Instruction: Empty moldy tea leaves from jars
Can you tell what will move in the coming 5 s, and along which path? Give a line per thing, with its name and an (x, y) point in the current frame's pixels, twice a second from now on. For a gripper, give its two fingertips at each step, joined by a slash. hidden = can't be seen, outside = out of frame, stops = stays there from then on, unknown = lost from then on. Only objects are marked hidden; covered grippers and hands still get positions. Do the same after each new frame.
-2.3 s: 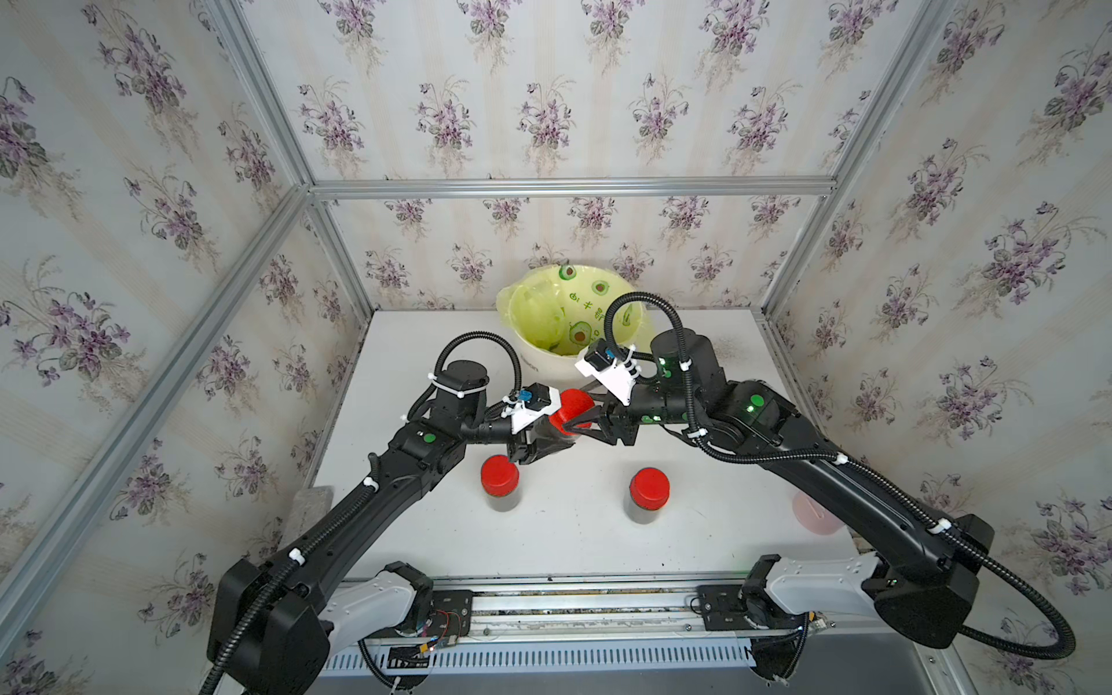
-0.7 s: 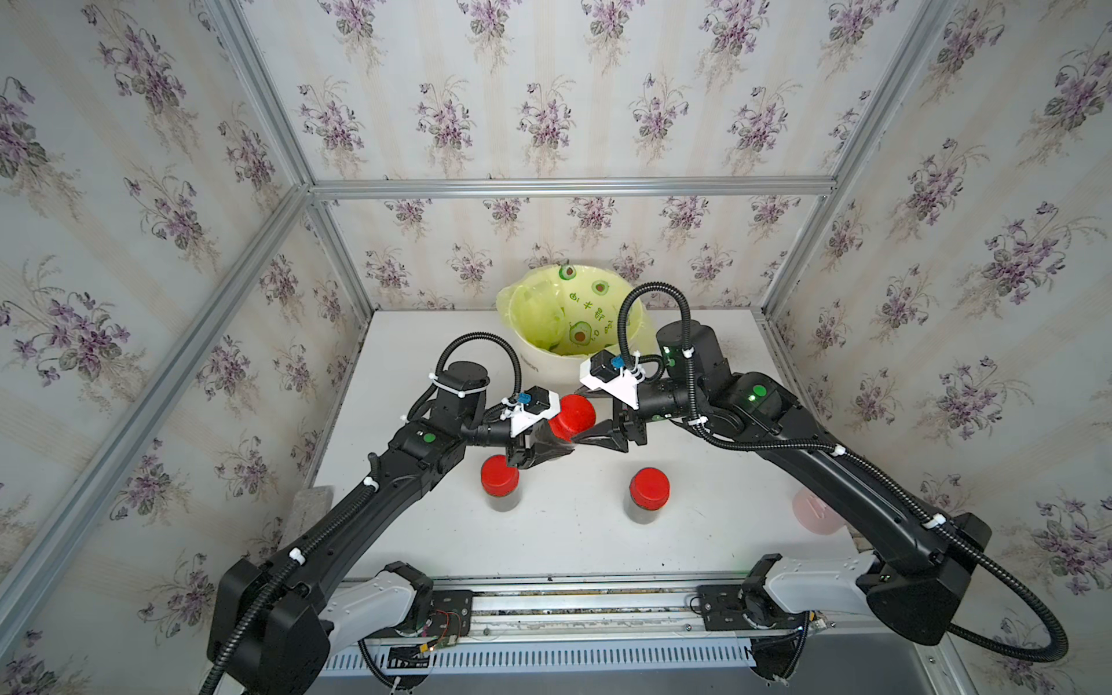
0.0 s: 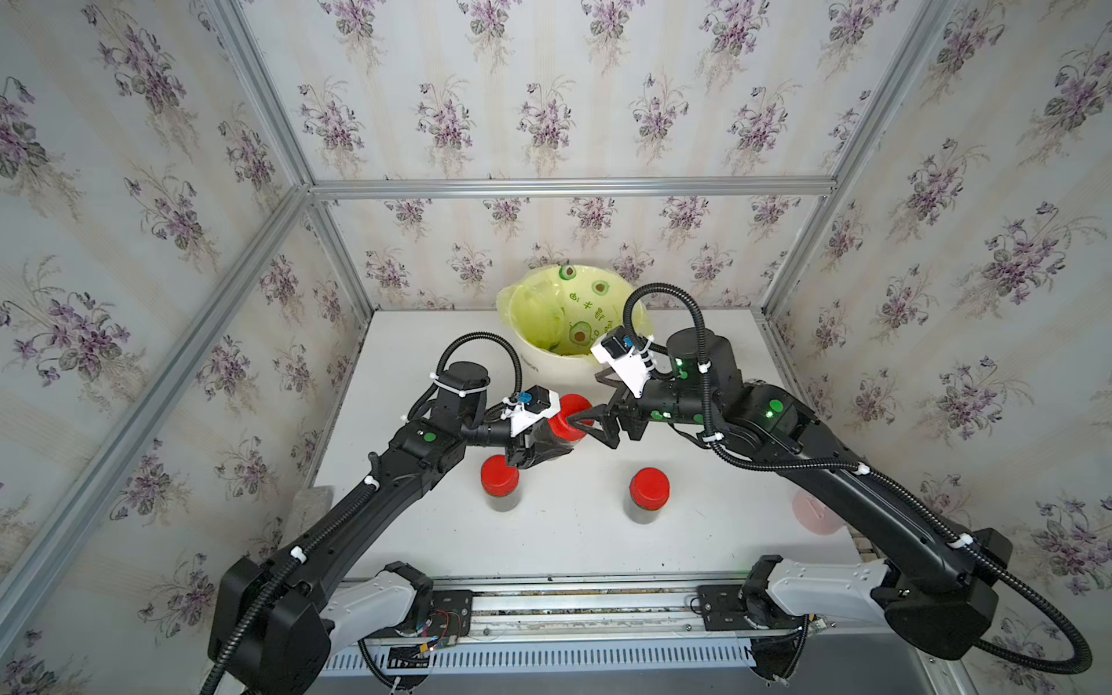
robot's right gripper: (569, 419)/(595, 380) (561, 427)/(591, 398) (561, 425)/(589, 401) (564, 420)/(583, 405) (565, 421)/(580, 406) (560, 424)/(584, 397) stops

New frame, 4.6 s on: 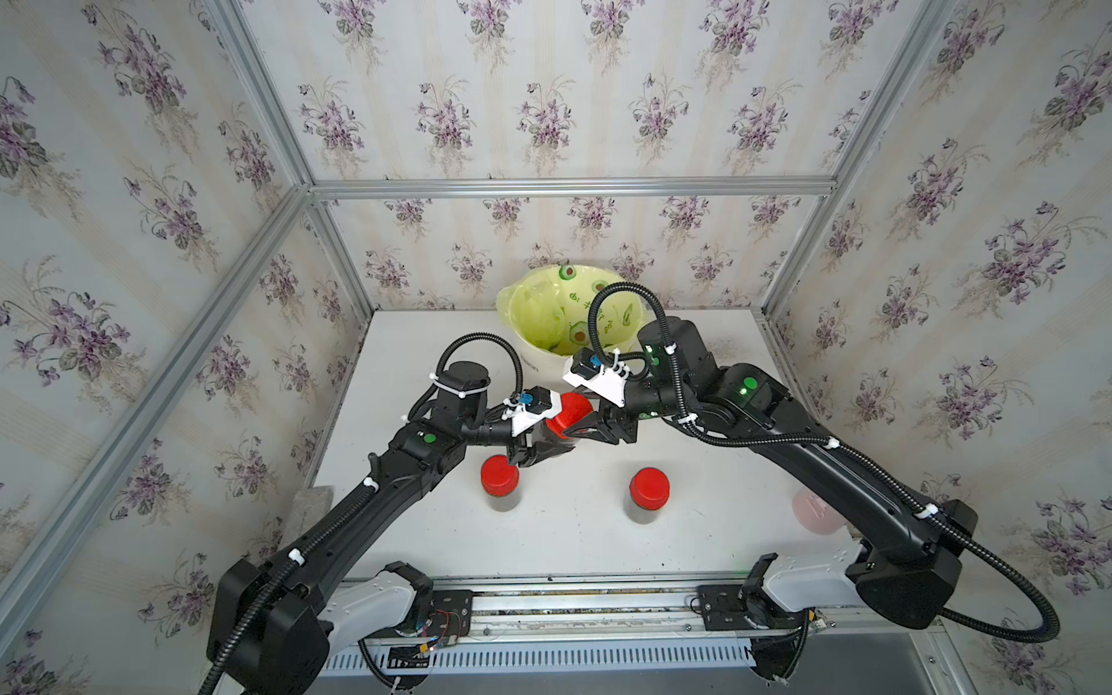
red jar lid: (570, 414) (575, 416) (587, 410) (627, 366) (668, 322) (678, 314) (668, 332) (657, 349) (653, 359) (649, 365) (644, 369)
robot's right gripper: (568, 425)/(575, 395) (576, 430)/(576, 397) (584, 434)/(585, 401) (601, 409)/(612, 377) (658, 318)/(684, 302) (680, 317)/(705, 315) (661, 339)/(684, 340) (646, 344)/(666, 345) (642, 351)/(662, 353) (641, 358)/(660, 360) (636, 362)/(655, 365)

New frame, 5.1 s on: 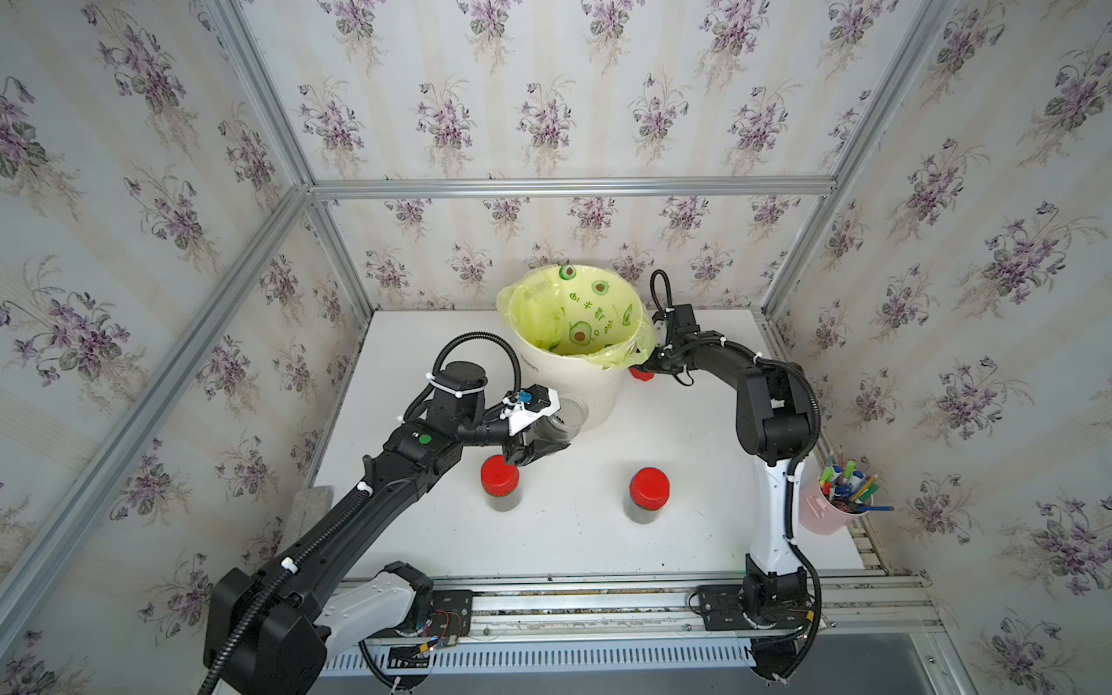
clear plastic jar: (554, 427) (553, 424) (551, 421) (548, 395) (545, 364) (542, 332) (542, 313) (545, 301) (550, 300) stops
robot's left gripper: (560, 410)/(567, 445) (557, 402)/(565, 438) (554, 401)/(562, 437) (551, 395)/(561, 431) (541, 341)/(554, 379) (535, 308)/(545, 345) (533, 266)/(536, 302) (534, 259)/(528, 293) (539, 250)/(526, 280) stops

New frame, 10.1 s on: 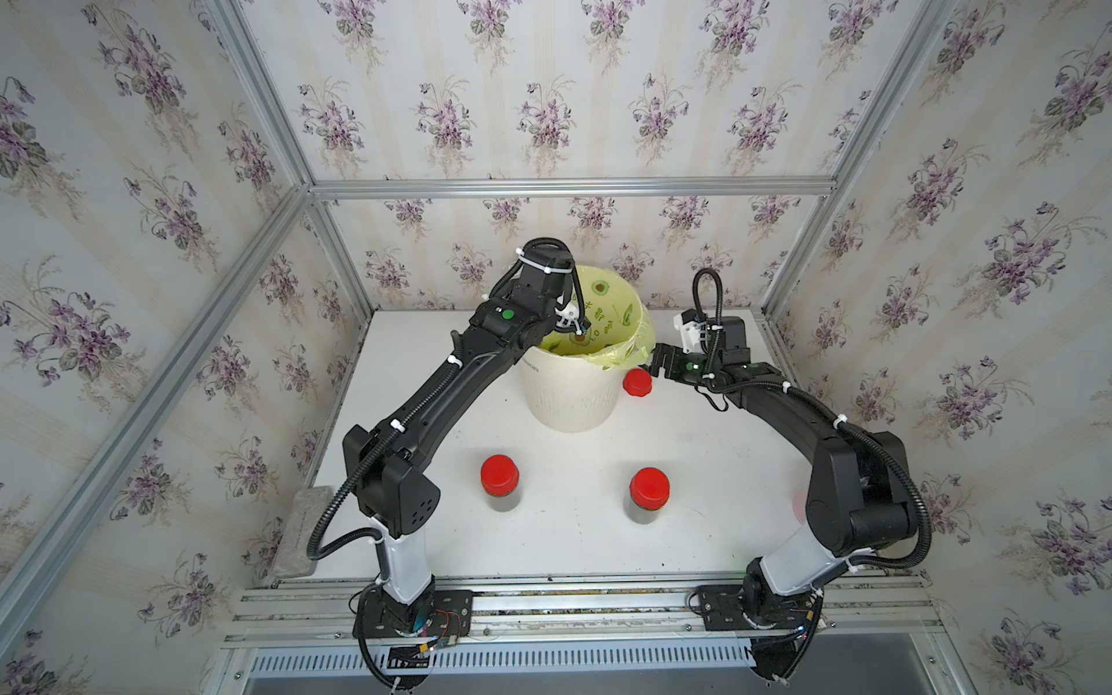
clear plastic jar: (556, 313) (561, 308) (558, 308) (558, 303) (559, 297) (561, 287) (561, 289) stops
robot's left gripper: (546, 262)/(524, 287) (553, 254)/(532, 281) (550, 254)/(529, 280) (551, 252)/(531, 279) (550, 253)/(530, 280) (549, 228)/(542, 262) (548, 255)/(555, 291) (554, 268)/(565, 304) stops
robot's right gripper: (636, 357)/(664, 365) (636, 357)/(664, 365) (636, 358)/(664, 366) (637, 359)/(665, 366) (637, 359)/(665, 366) (645, 355)/(675, 360) (656, 343)/(681, 342) (646, 312)/(660, 307) (618, 286)/(628, 282) (592, 282)/(603, 278) (579, 282)/(587, 280)

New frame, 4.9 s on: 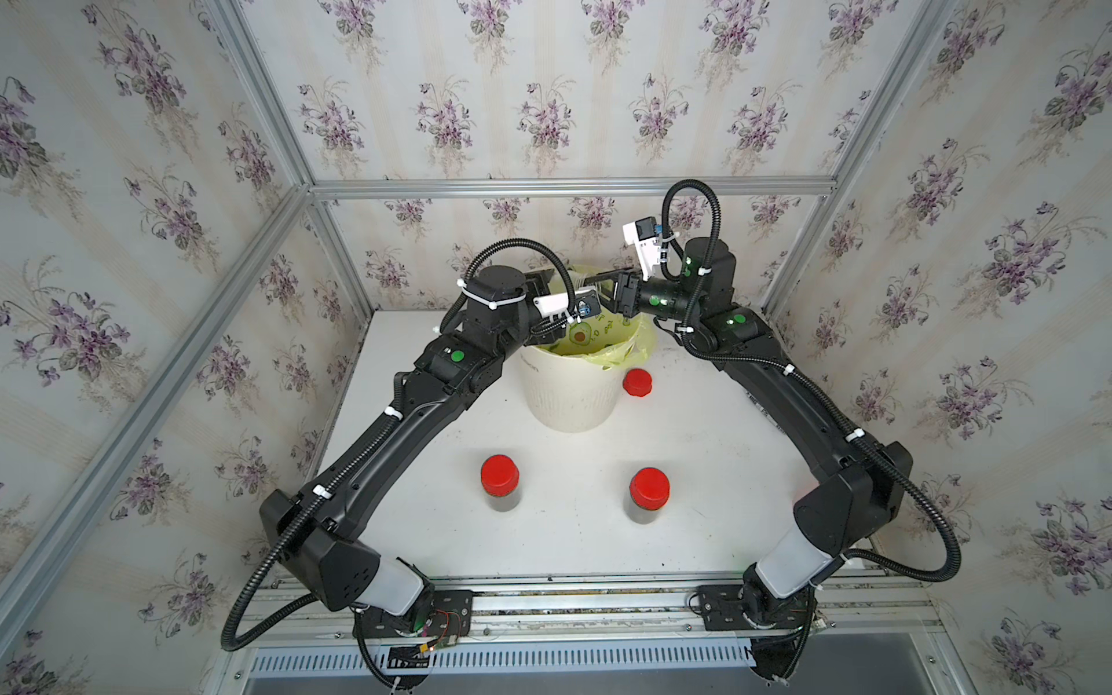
clear plastic jar: (559, 297) (559, 297) (559, 297) (559, 295) (561, 292) (601, 268) (673, 289) (684, 335) (682, 366) (677, 386) (673, 387)
robot's left gripper: (553, 272)/(564, 308) (550, 274)/(561, 310) (547, 275)/(557, 310) (548, 270)/(561, 313) (547, 268)/(562, 319) (509, 264)/(541, 313) (466, 260)/(519, 291) (452, 266)/(508, 284) (457, 270)/(511, 290) stops
robot's right gripper: (581, 282)/(590, 279) (574, 283)/(579, 282) (574, 286)/(575, 285) (567, 290)/(569, 290) (569, 288)/(570, 288) (632, 263)/(634, 263) (703, 291)/(705, 292) (712, 332)/(714, 332) (703, 364)/(706, 364) (696, 375)/(698, 374) (693, 378)/(696, 378)

